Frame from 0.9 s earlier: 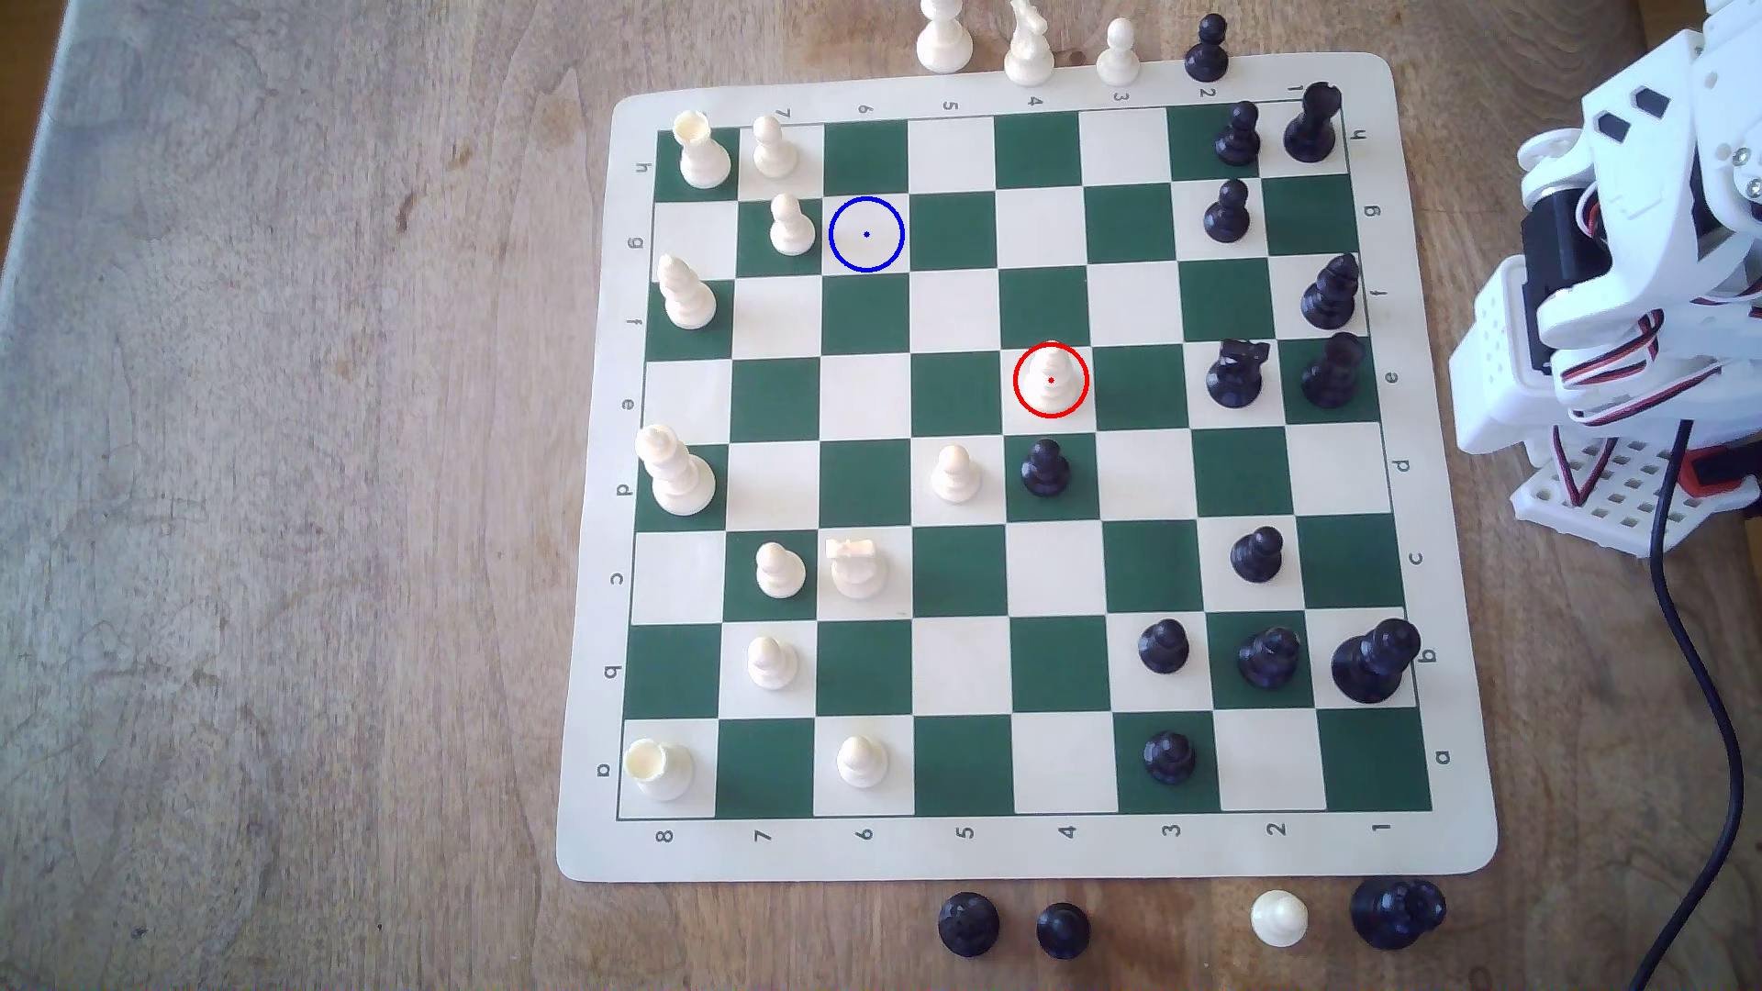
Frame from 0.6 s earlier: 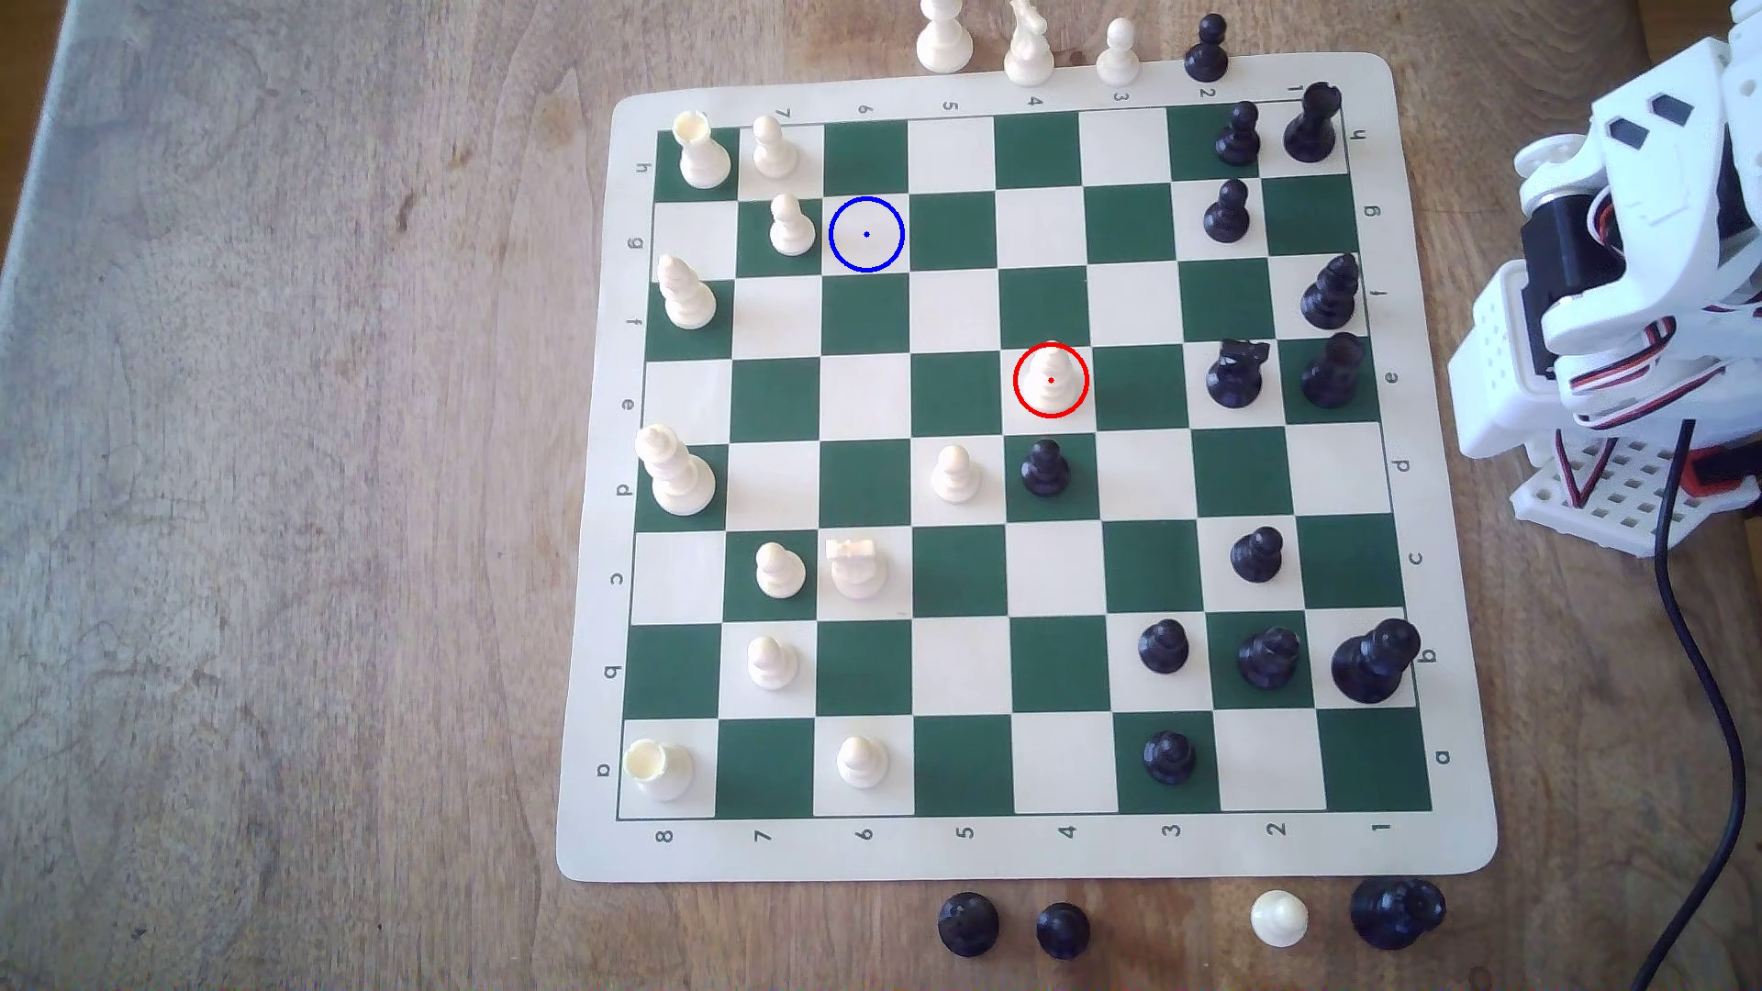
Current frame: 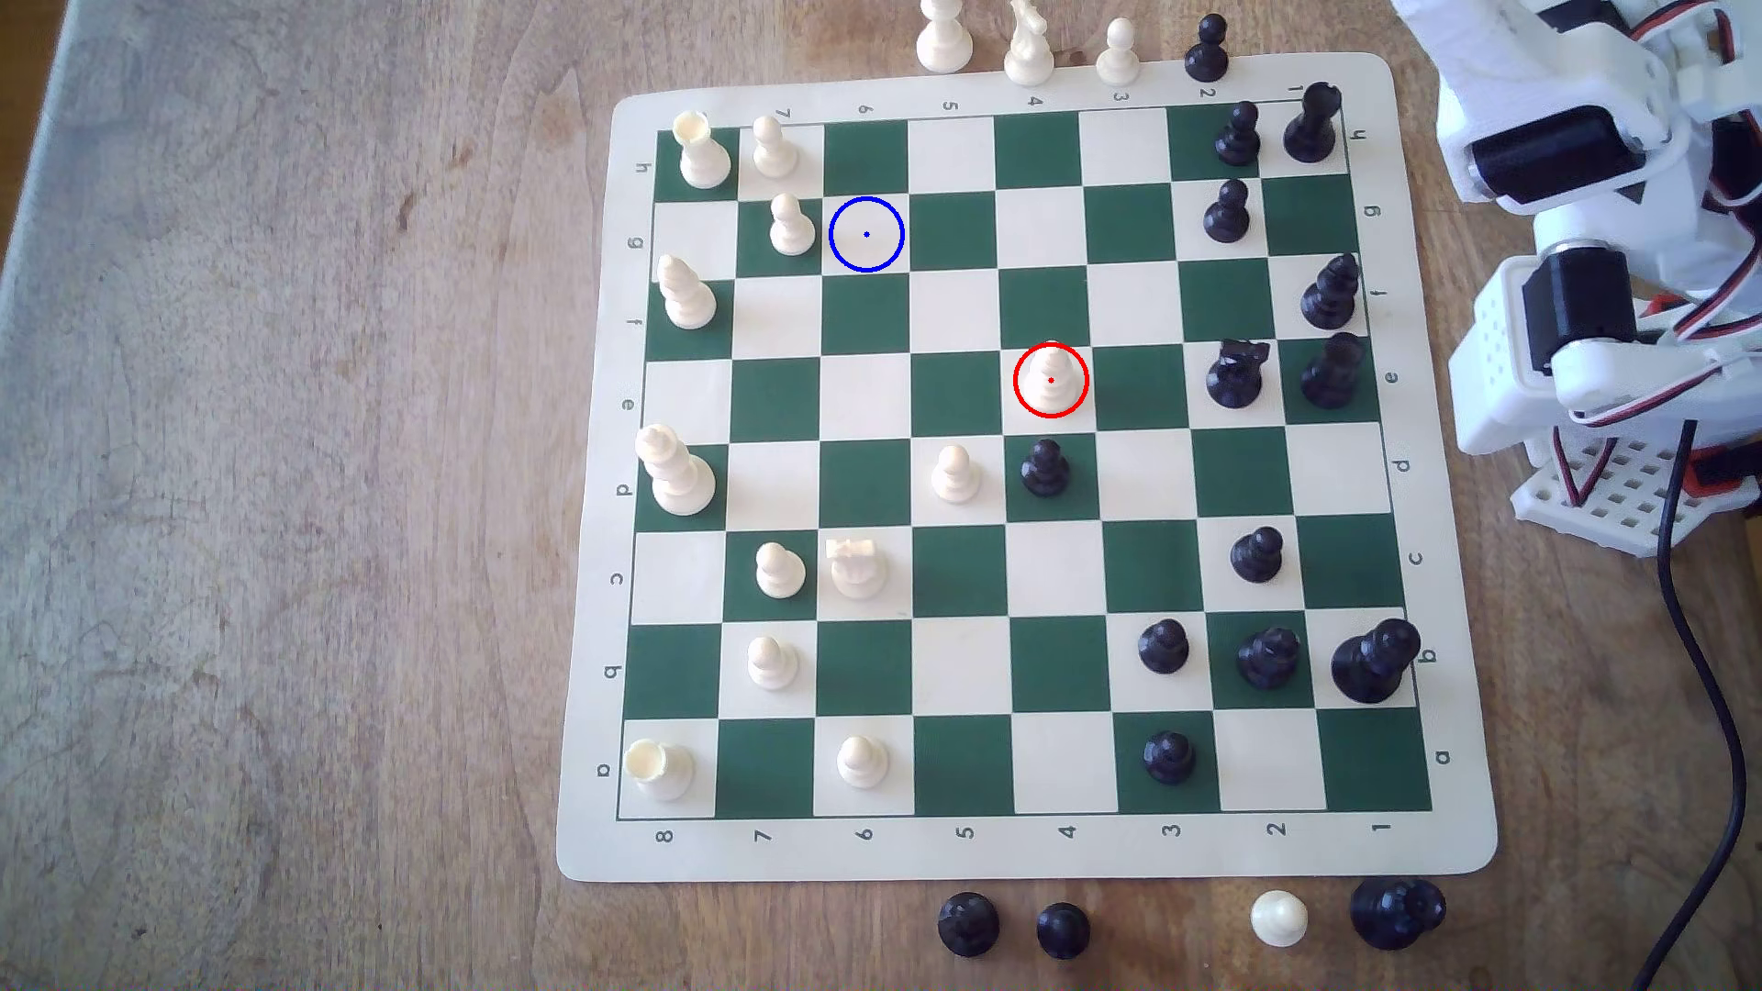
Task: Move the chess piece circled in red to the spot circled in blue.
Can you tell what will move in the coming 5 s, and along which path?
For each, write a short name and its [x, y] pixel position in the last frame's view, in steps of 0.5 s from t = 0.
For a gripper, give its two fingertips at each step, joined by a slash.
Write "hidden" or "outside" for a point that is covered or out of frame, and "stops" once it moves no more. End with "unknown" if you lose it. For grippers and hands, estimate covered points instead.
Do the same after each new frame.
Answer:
gripper: outside [1059, 112]/[1059, 112] [1061, 211]/[1061, 210] [1069, 309]/[1076, 275] [1063, 337]/[1067, 300] [1046, 353]/[1050, 303] [1039, 372]/[1042, 334] [1036, 393]/[1039, 356] [1030, 402]/[1033, 366] [1030, 402]/[1033, 369] [1032, 401]/[1033, 383]

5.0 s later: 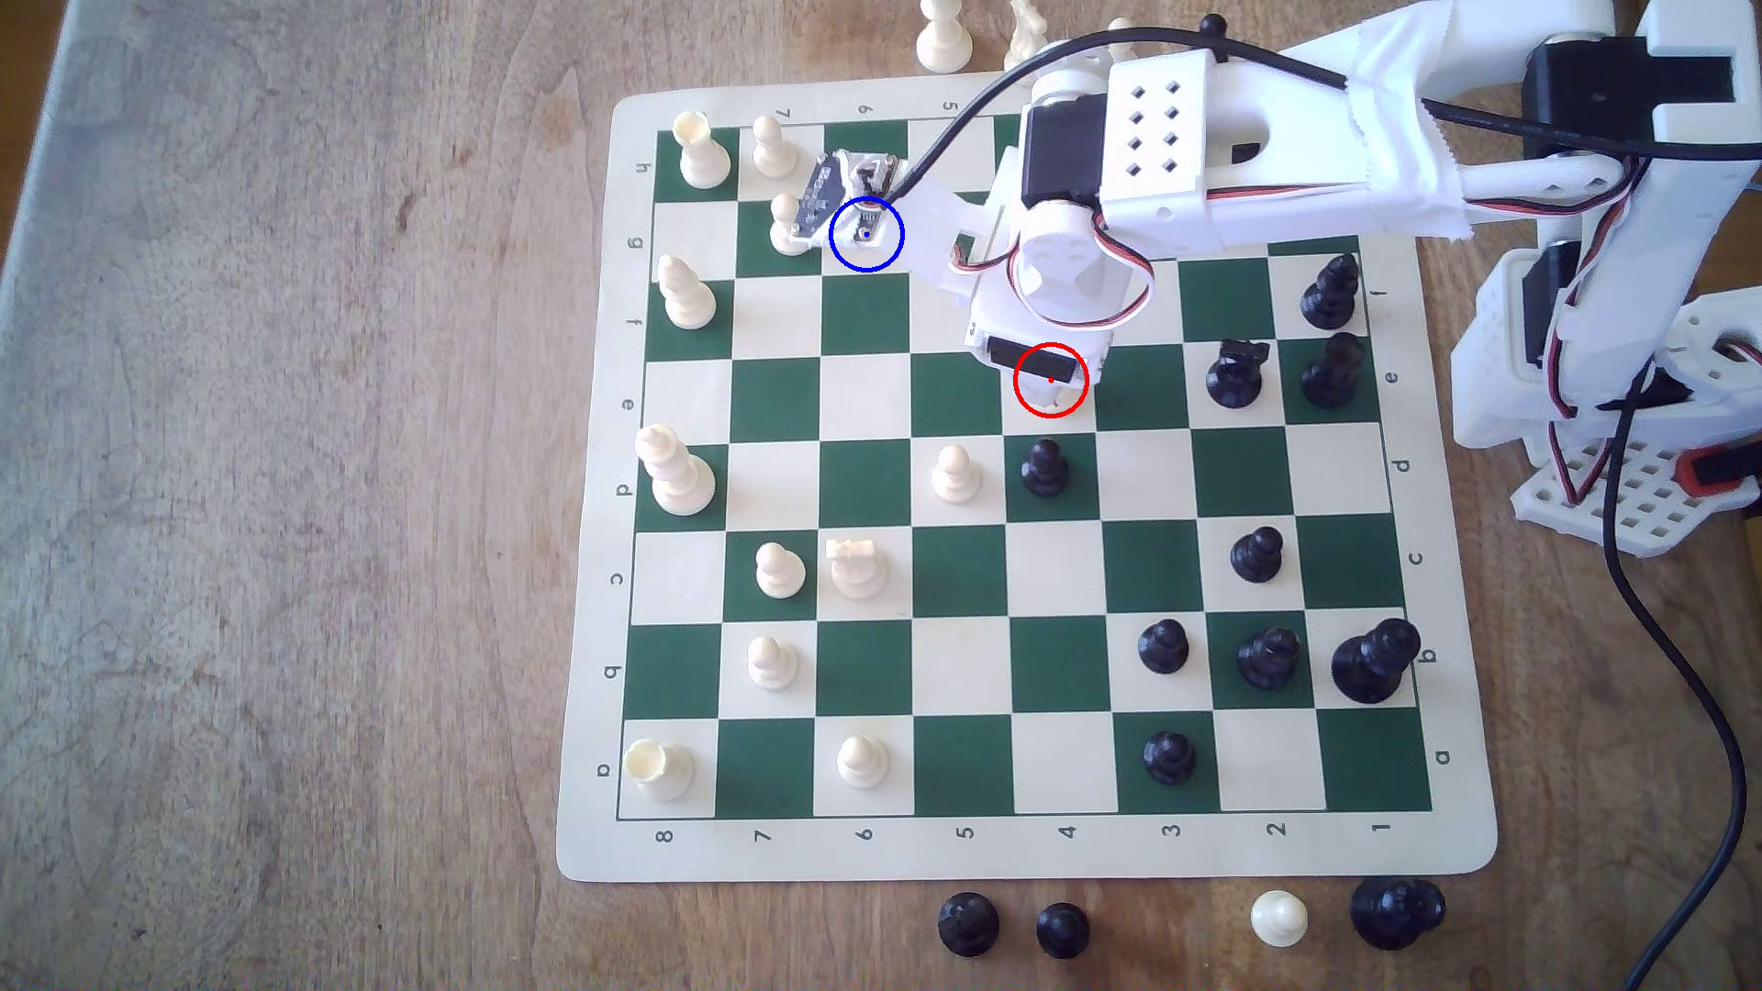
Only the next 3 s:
white chess bishop: [1052, 374] [986, 313] [920, 256] [864, 225] stops
gripper: [1032, 401]/[1033, 383] [1036, 379]/[1037, 360] [906, 272]/[910, 252] [858, 235]/[864, 217] [841, 234]/[847, 217] stops

